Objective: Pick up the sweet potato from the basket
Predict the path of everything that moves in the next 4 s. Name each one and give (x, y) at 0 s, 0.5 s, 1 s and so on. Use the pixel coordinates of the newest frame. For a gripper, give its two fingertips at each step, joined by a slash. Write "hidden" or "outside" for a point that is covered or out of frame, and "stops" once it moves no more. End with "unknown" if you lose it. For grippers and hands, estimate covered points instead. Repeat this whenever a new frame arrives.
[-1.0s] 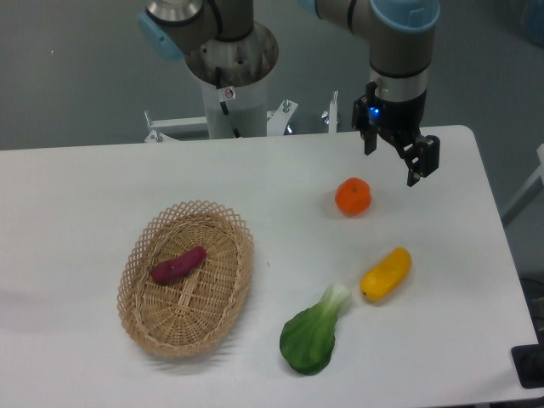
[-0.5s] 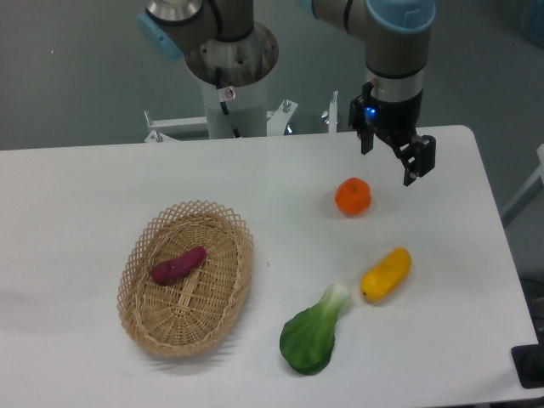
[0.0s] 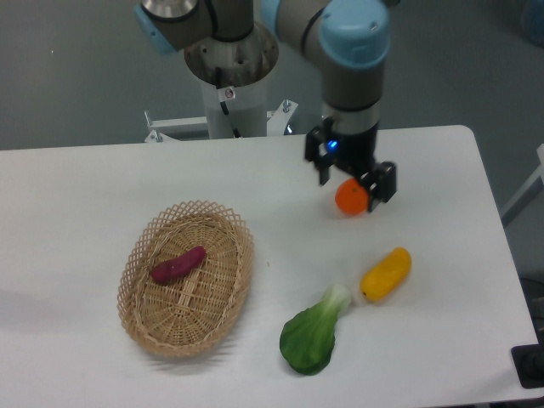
purple sweet potato: (178, 265) (178, 265) (178, 265) (178, 265) (178, 265) (178, 267) (236, 263) (301, 258) (337, 256)
gripper: (374, 204)/(330, 179) (294, 257)/(247, 238) (232, 274)/(199, 245) (206, 277)/(180, 244) (201, 276)/(176, 245) (193, 270)/(186, 260) (205, 275)/(198, 267) (295, 275)/(285, 267) (389, 235)/(378, 227)

